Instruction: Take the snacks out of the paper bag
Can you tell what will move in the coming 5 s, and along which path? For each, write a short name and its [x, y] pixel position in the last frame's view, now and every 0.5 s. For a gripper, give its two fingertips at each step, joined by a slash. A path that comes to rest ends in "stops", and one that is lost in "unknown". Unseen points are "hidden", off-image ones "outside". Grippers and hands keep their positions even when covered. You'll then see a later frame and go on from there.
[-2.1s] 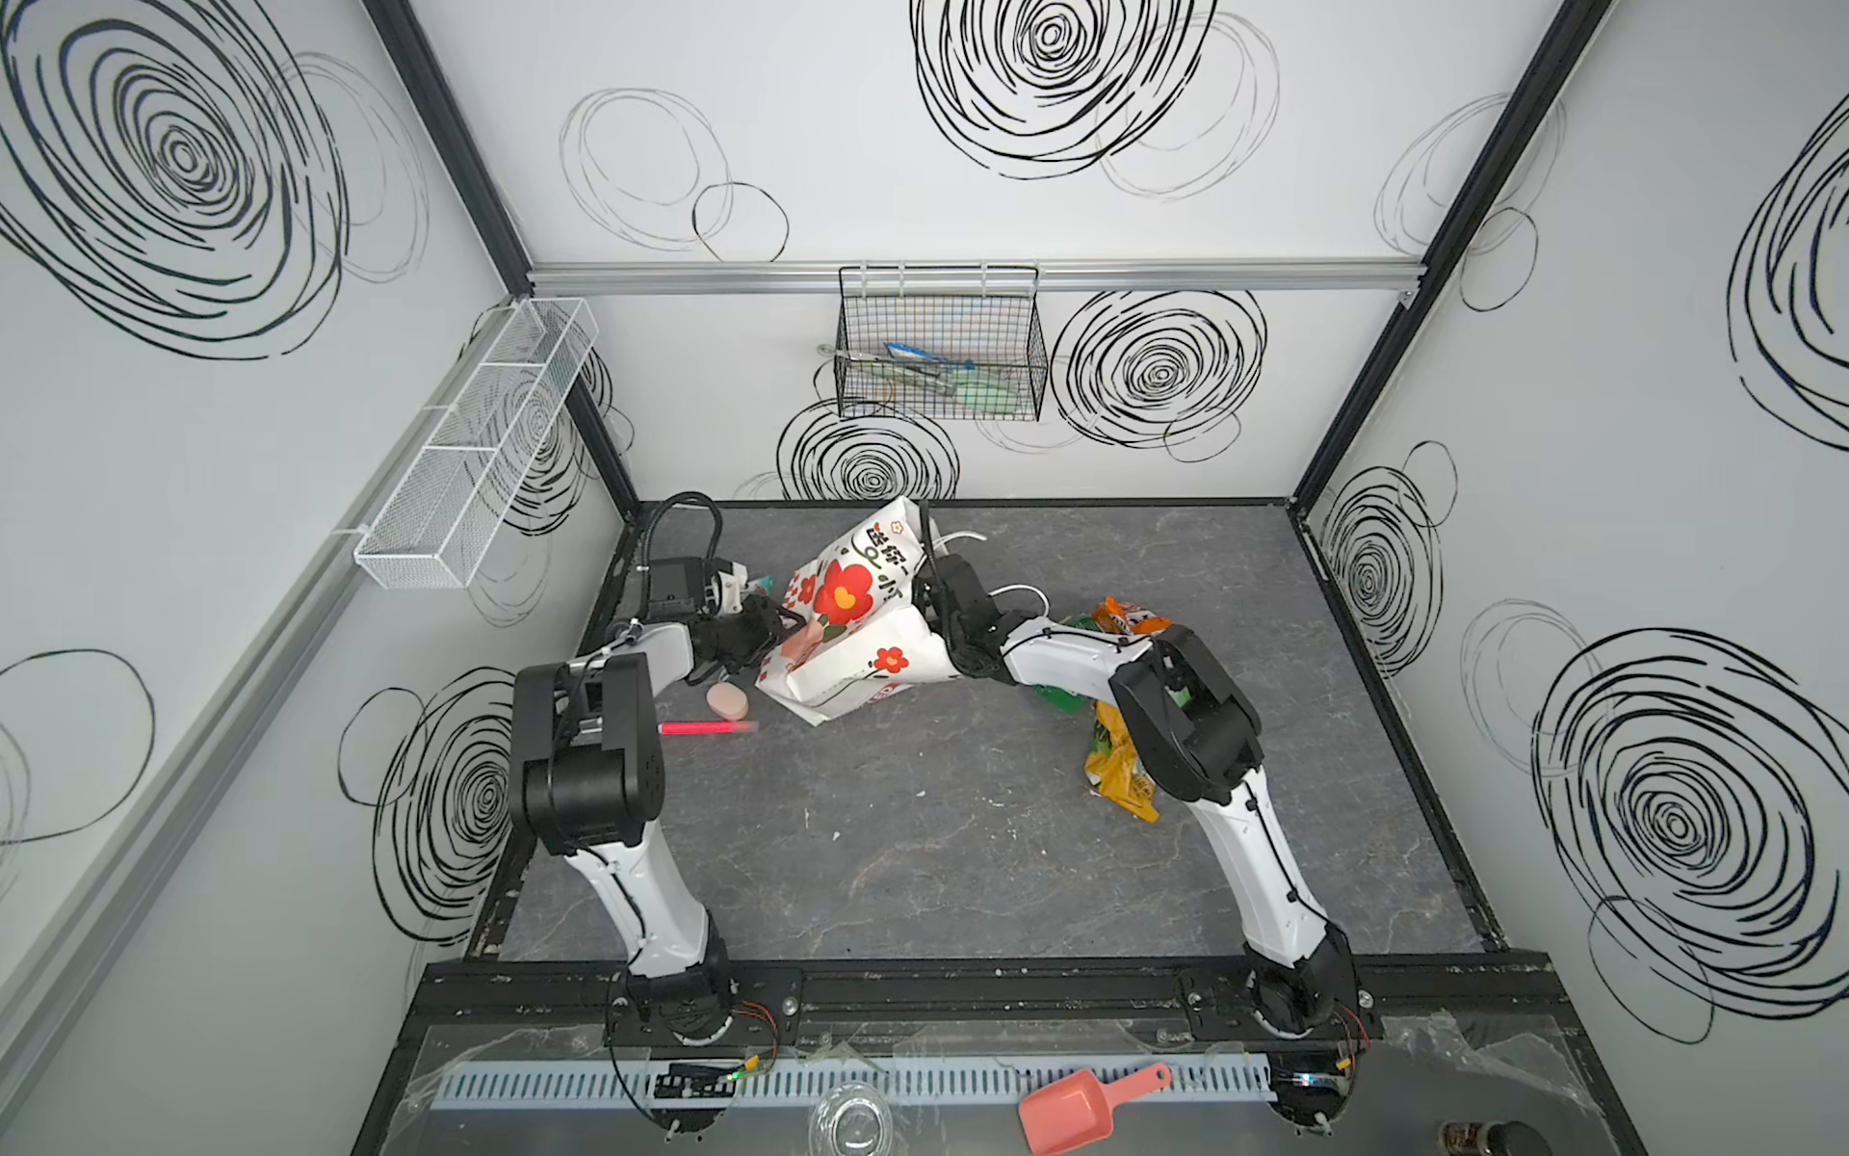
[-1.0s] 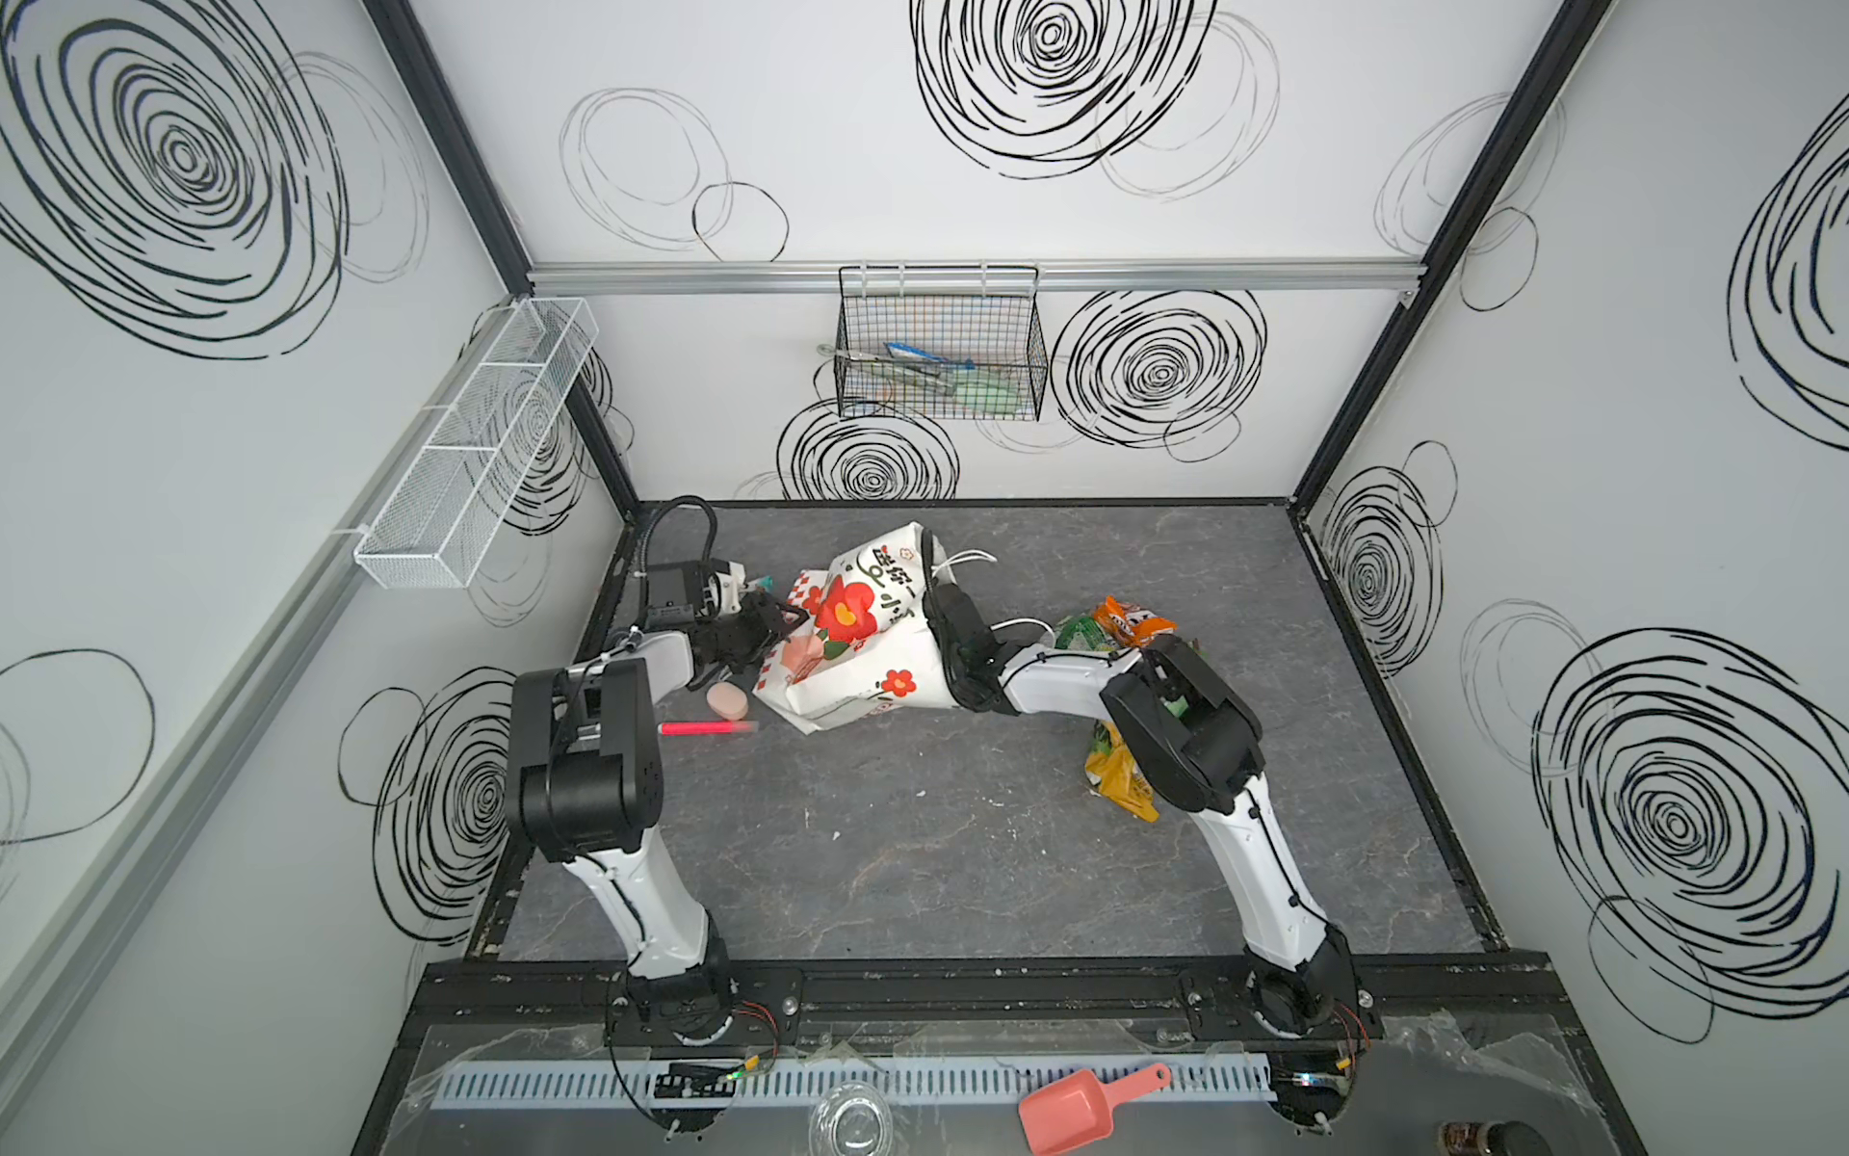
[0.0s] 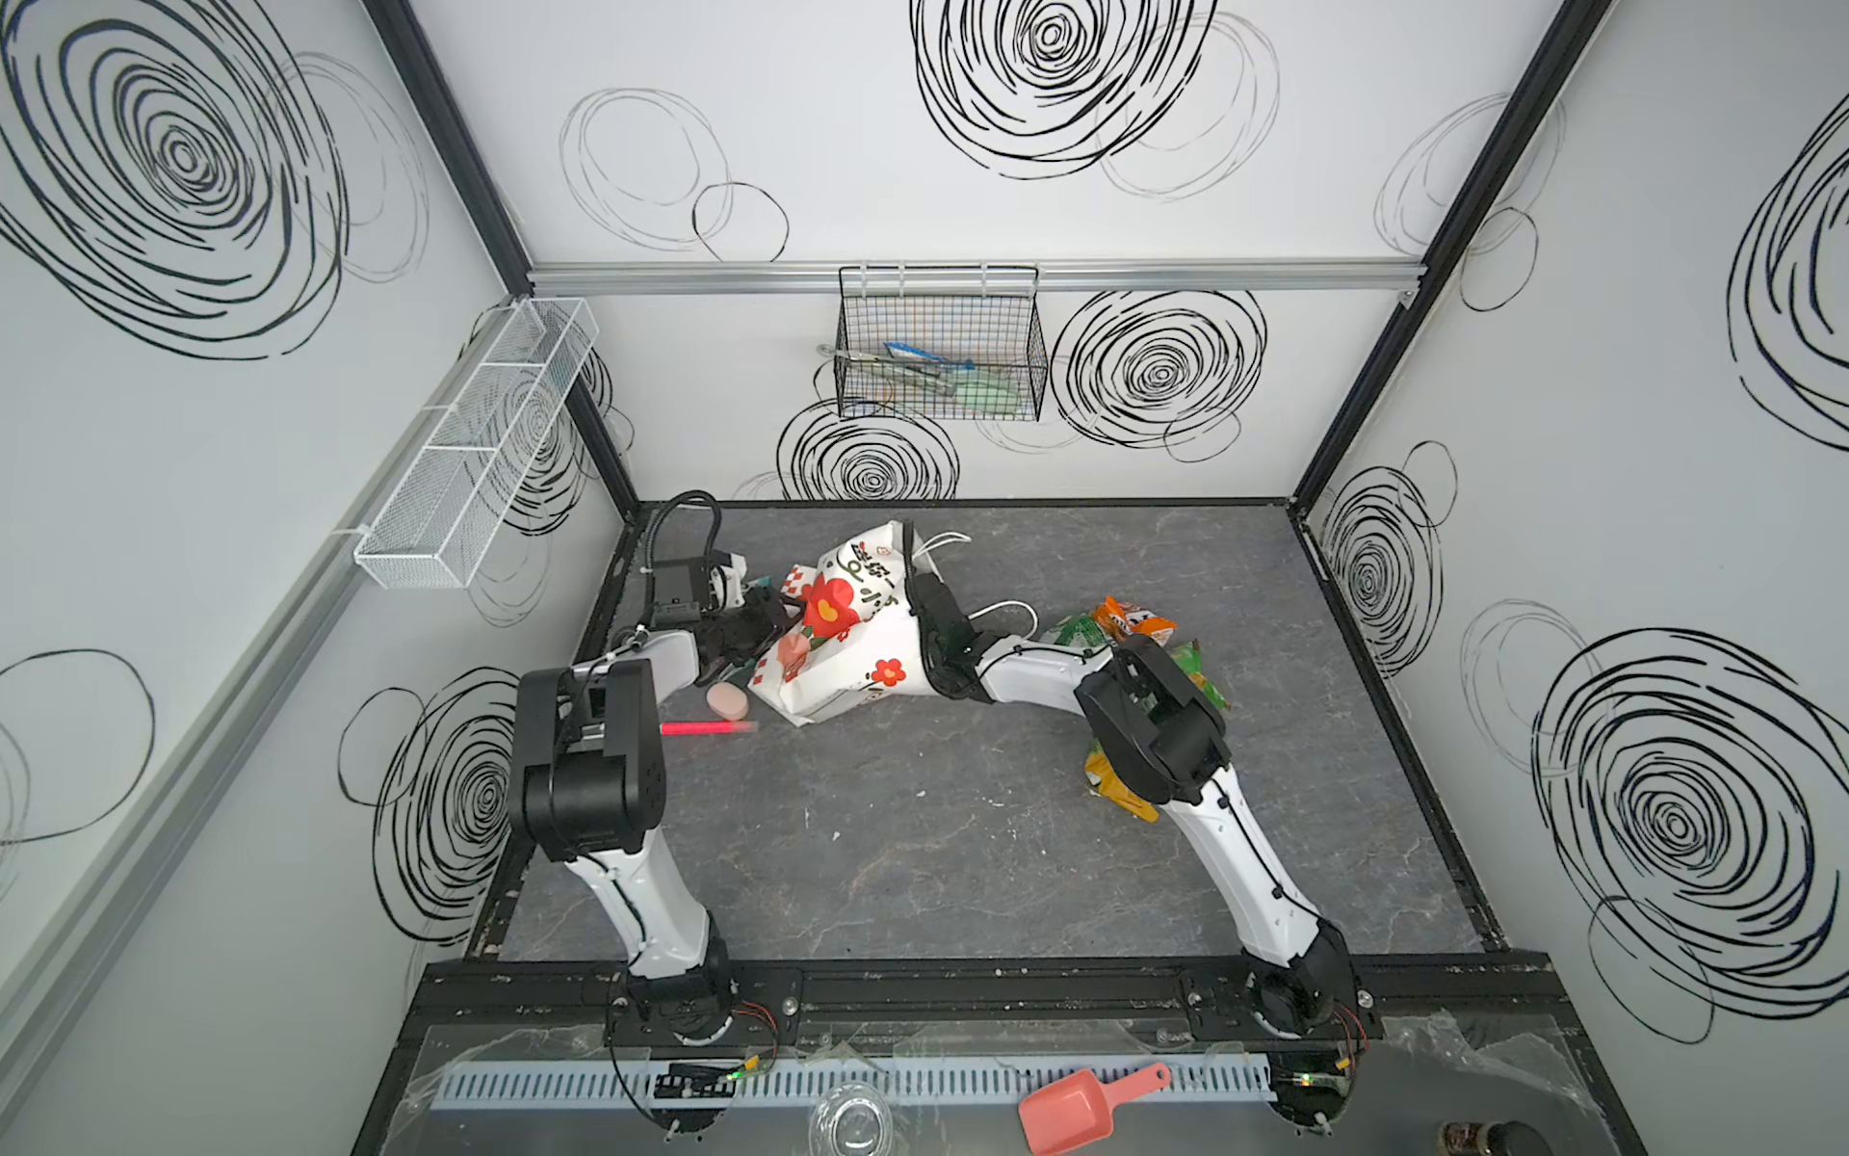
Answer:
white paper bag with red flowers: [846, 627] [841, 630] [852, 630] [881, 630] [898, 630] stops
right gripper: [855, 630]/[849, 601] [844, 627]/[838, 601] [861, 627]/[855, 604] [898, 630]/[893, 607] [921, 624]/[916, 601] [929, 623]/[924, 600] [937, 622]/[932, 598] [962, 628]/[960, 610] [989, 628]/[990, 613] [1003, 612]/[1005, 597] [960, 618]/[962, 602]

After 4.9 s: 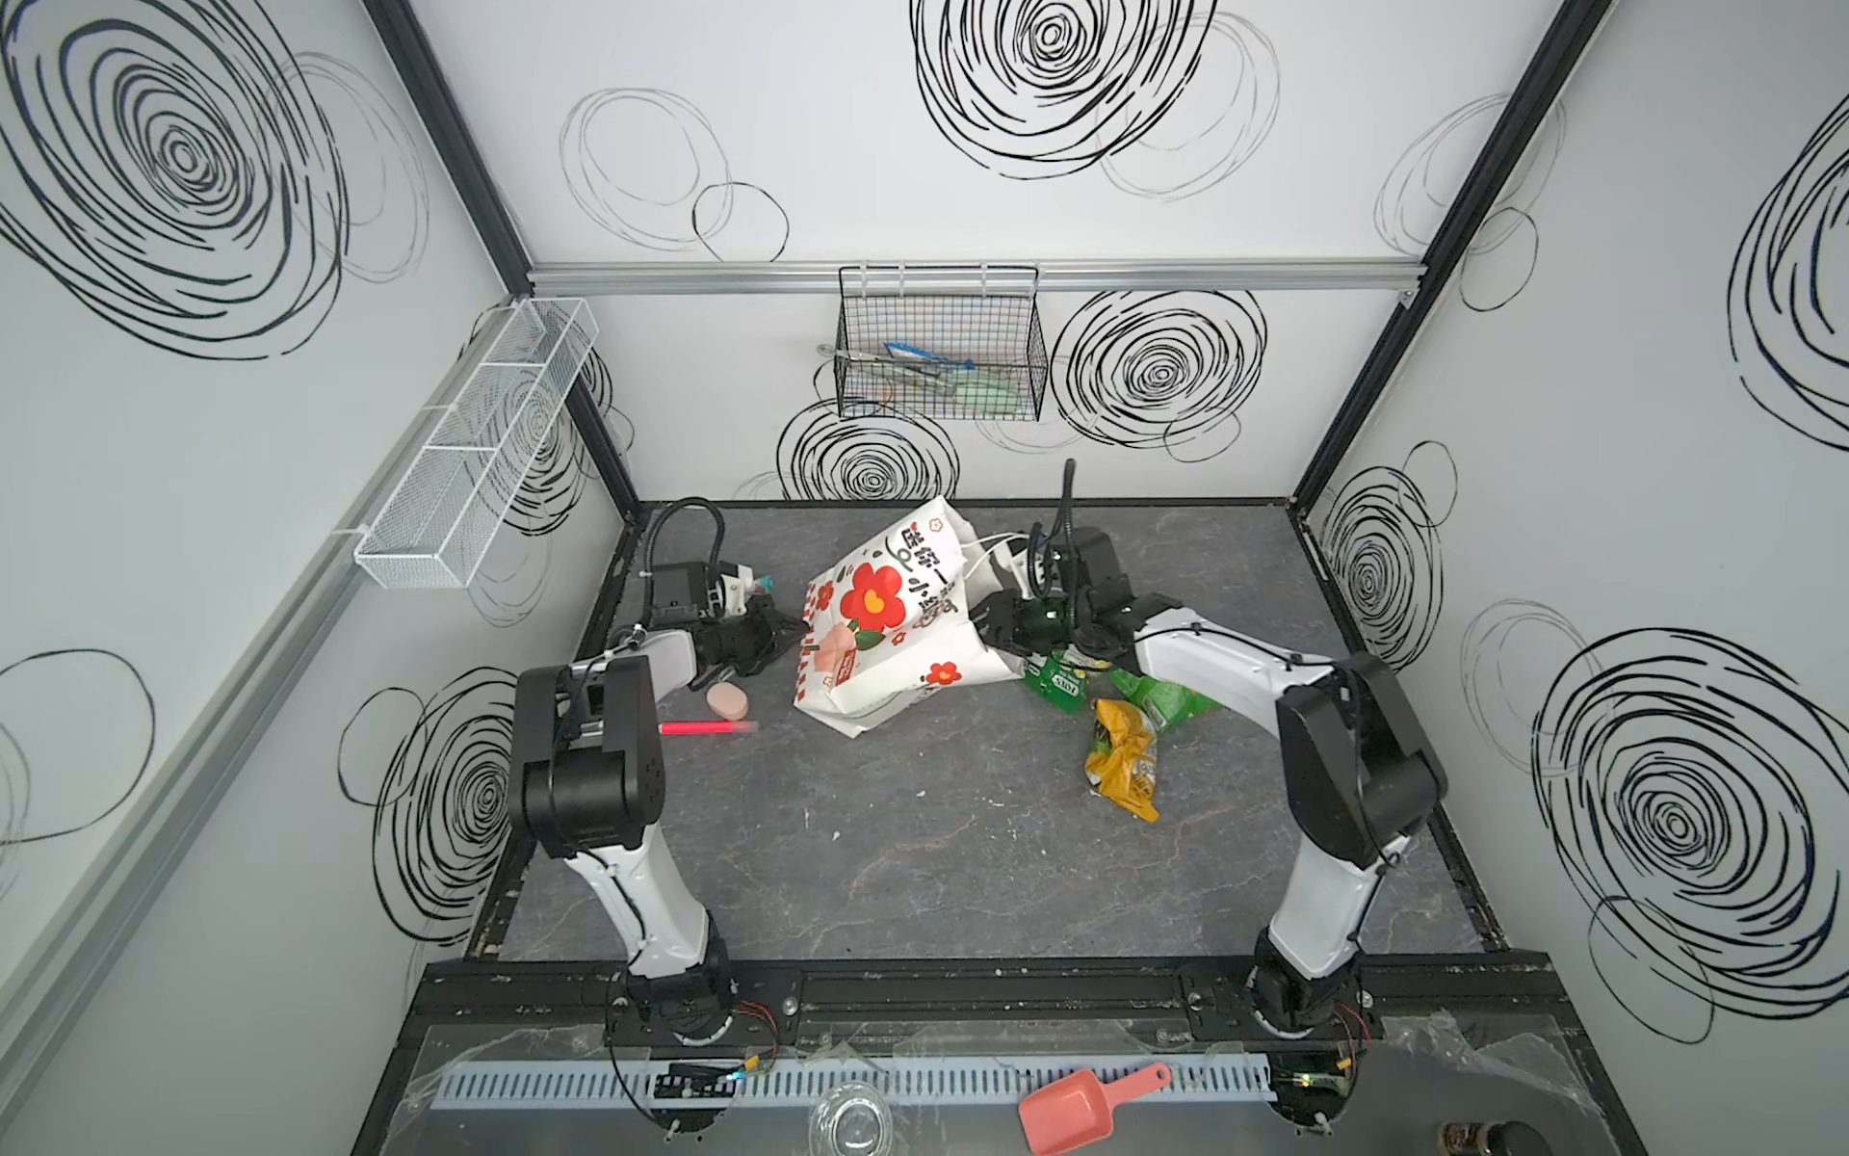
white paper bag with red flowers: [901, 618] [899, 623] [878, 629] [879, 630] [907, 628] [916, 624] [919, 621] [921, 623] [933, 629] stops
left gripper: [803, 630]/[800, 621] [808, 630]/[805, 619] [802, 625]/[799, 614] [805, 624]/[802, 613] [820, 629]/[817, 617] [825, 632]/[822, 620] [820, 627]/[811, 613] [832, 623]/[817, 605] [948, 644]/[943, 627] [1063, 666]/[1070, 649] [1079, 684]/[1089, 668]
right gripper: [968, 618]/[971, 604] [927, 616]/[925, 594] [891, 623]/[886, 599] [896, 629]/[890, 606] [933, 621]/[927, 600] [973, 617]/[974, 602] [1030, 603]/[1033, 589] [1085, 586]/[1085, 569] [1081, 600]/[1081, 584] [1076, 613]/[1076, 598] [1117, 625]/[1120, 607]

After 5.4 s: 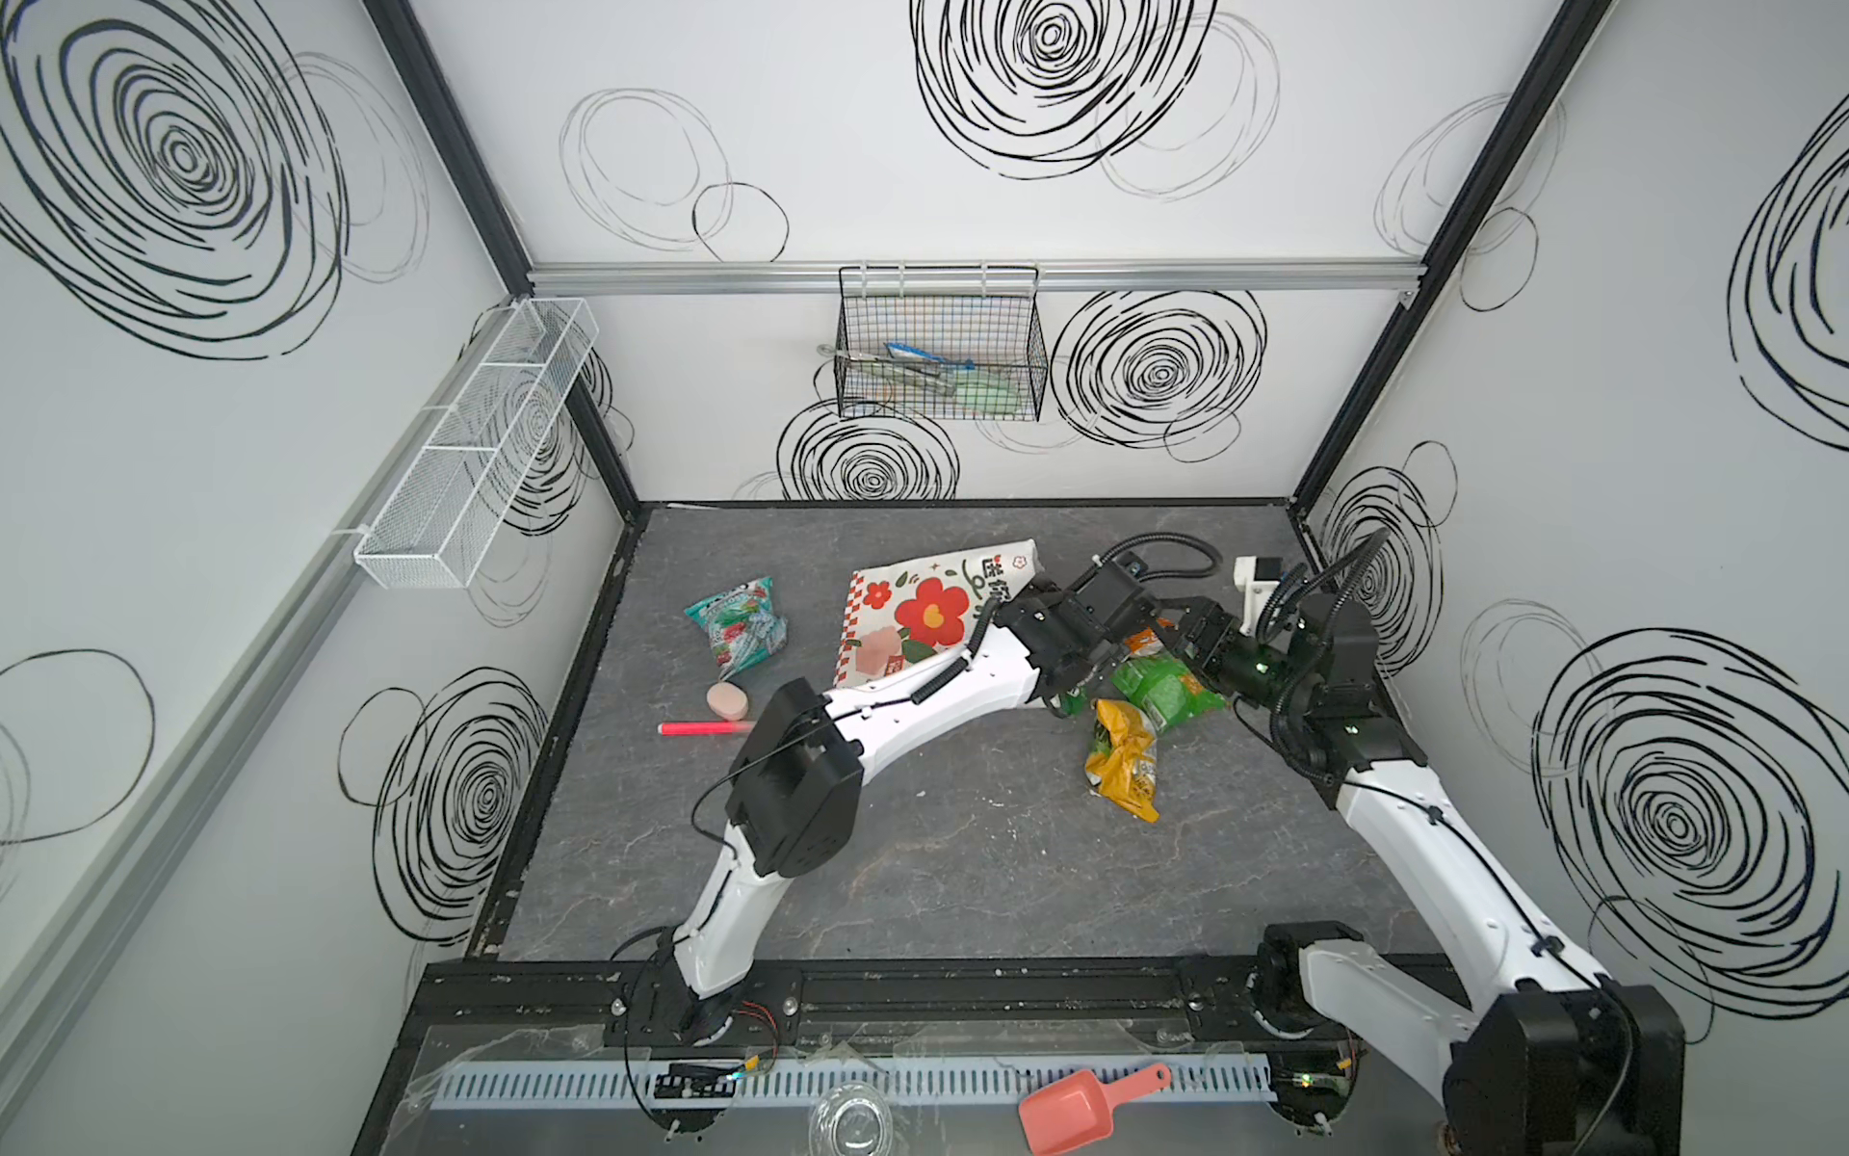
white paper bag with red flowers: [942, 621] [947, 638] [974, 673] [982, 708] [984, 727] [977, 729] [956, 733] [941, 737] [927, 735] [916, 731] [909, 710]
left gripper: [1072, 696]/[1083, 682] [1051, 690]/[1062, 676] [1026, 640]/[1035, 624] [1009, 646]/[1017, 632] [1003, 651]/[1011, 636] [1010, 658]/[1018, 644] [1032, 652]/[1038, 638] [1043, 645]/[1049, 630] [1032, 646]/[1037, 632] [1014, 646]/[1020, 632] [977, 642]/[983, 629]
right gripper: [1156, 633]/[1161, 613] [1152, 638]/[1160, 616] [1062, 682]/[1068, 663] [993, 747]/[1004, 725] [983, 750]/[1001, 728] [983, 725]/[1001, 705] [988, 730]/[1001, 704] [977, 729]/[988, 703] [959, 732]/[967, 708] [946, 729]/[951, 708] [955, 714]/[958, 701]

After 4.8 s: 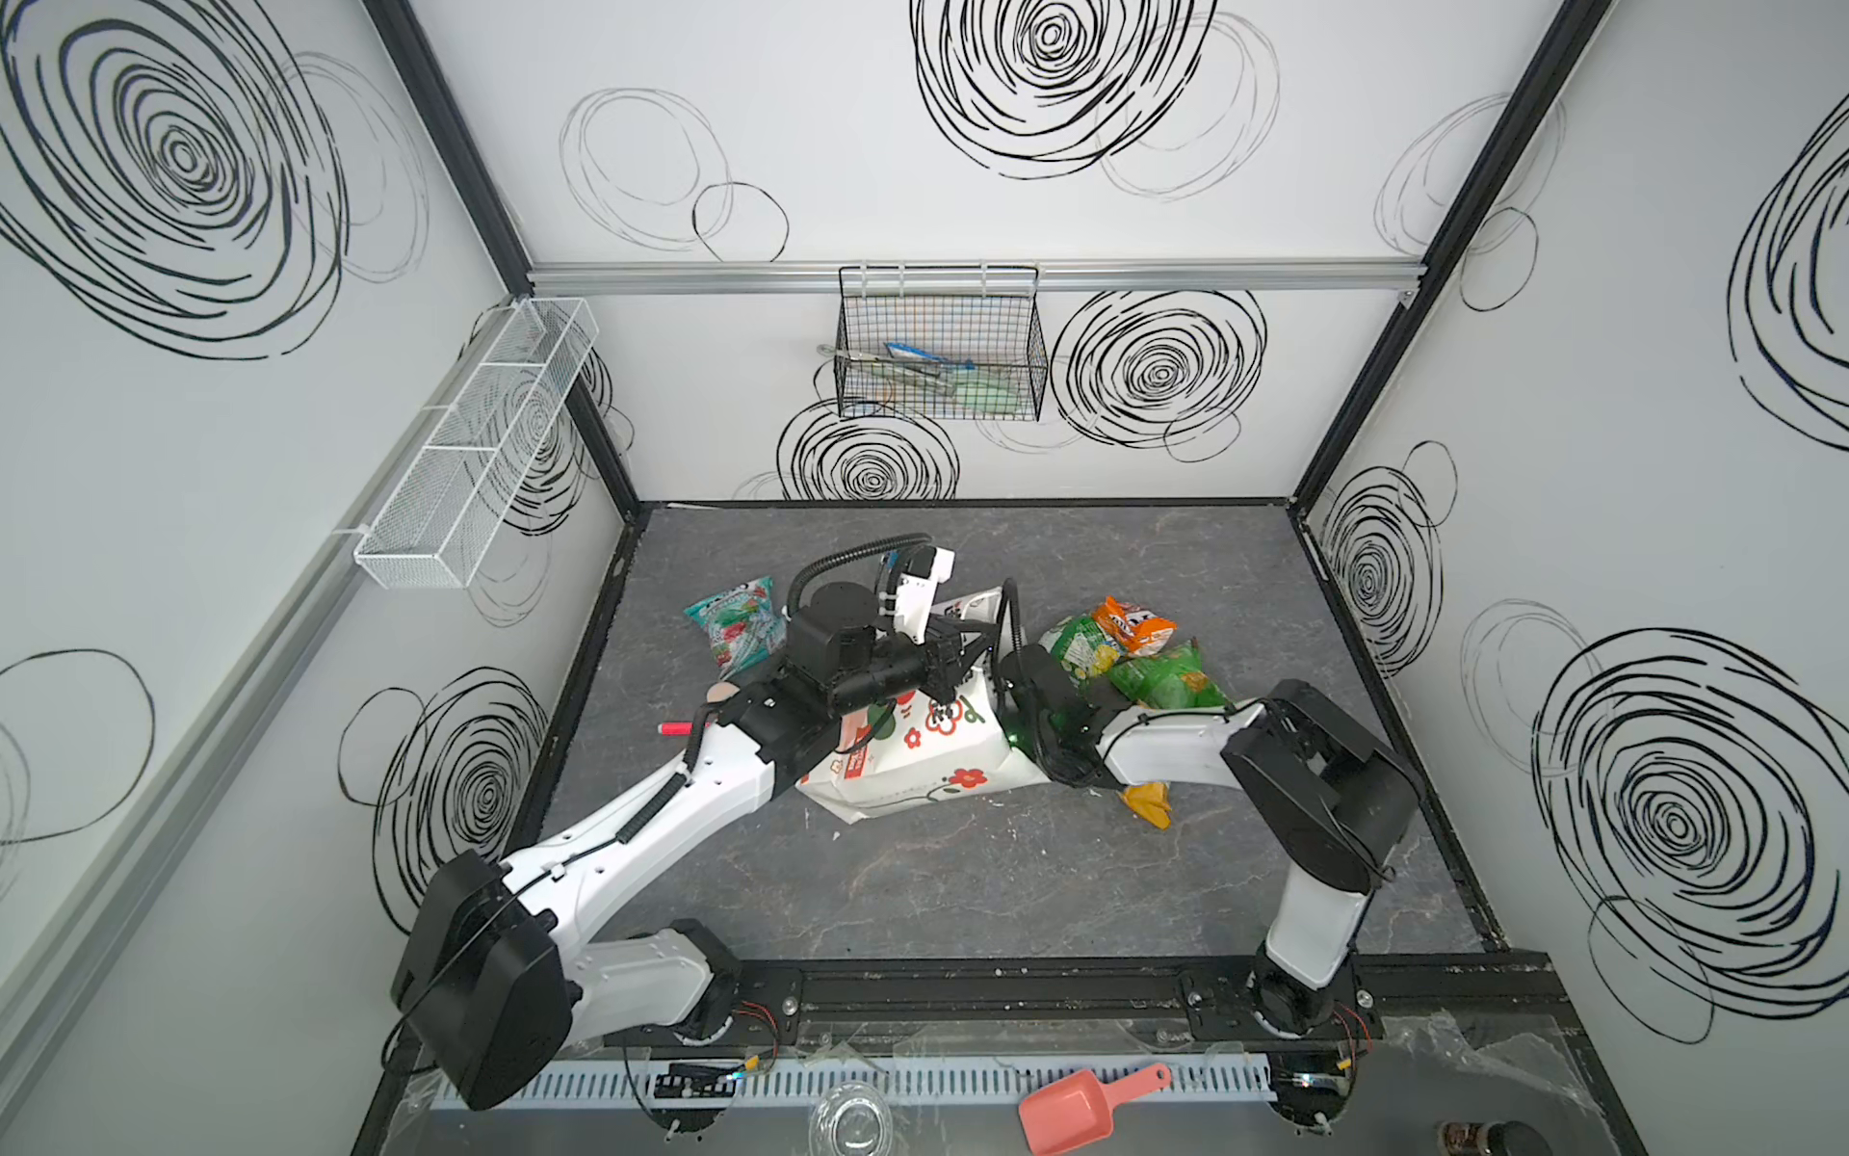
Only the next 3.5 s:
white paper bag with red flowers: [919, 720] [908, 682] [924, 633] [889, 618] [876, 611] stops
teal snack packet: hidden [990, 686] [1066, 624] [1025, 716] [1022, 741] stops
left gripper: [985, 642]/[991, 627] [951, 636]/[957, 623] [901, 621]/[907, 607] [878, 598]/[884, 584] [823, 625]/[826, 568] [750, 729]/[729, 690] [745, 696]/[695, 686] [770, 672]/[712, 663]
right gripper: [951, 711]/[953, 696] [994, 695]/[997, 684] [1081, 642]/[1083, 630] [1045, 728]/[1048, 714] [1150, 645]/[1145, 615] [1221, 748]/[1242, 714] [1209, 701]/[1232, 669] [1194, 694]/[1220, 667]

